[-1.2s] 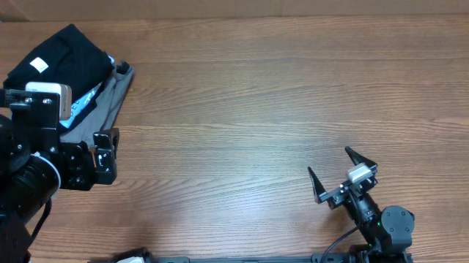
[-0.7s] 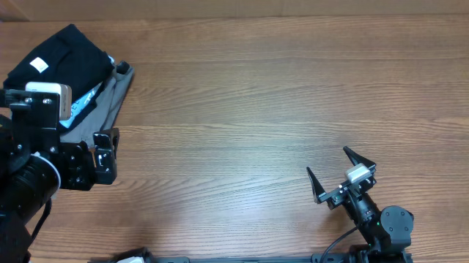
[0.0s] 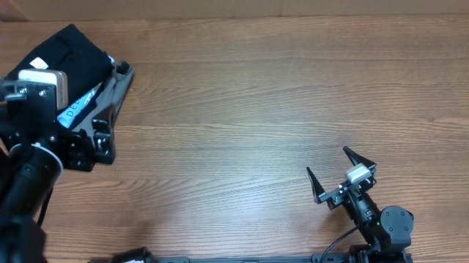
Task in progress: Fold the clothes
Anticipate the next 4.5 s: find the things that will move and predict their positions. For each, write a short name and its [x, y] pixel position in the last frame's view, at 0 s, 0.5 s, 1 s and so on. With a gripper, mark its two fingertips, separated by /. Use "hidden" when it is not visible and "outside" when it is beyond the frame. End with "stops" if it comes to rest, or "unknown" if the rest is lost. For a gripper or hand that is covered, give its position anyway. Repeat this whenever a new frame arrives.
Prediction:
robot's left gripper: [47, 100]/[110, 106] [108, 136]/[158, 150] [137, 151]/[178, 167] [144, 148]/[182, 164] stops

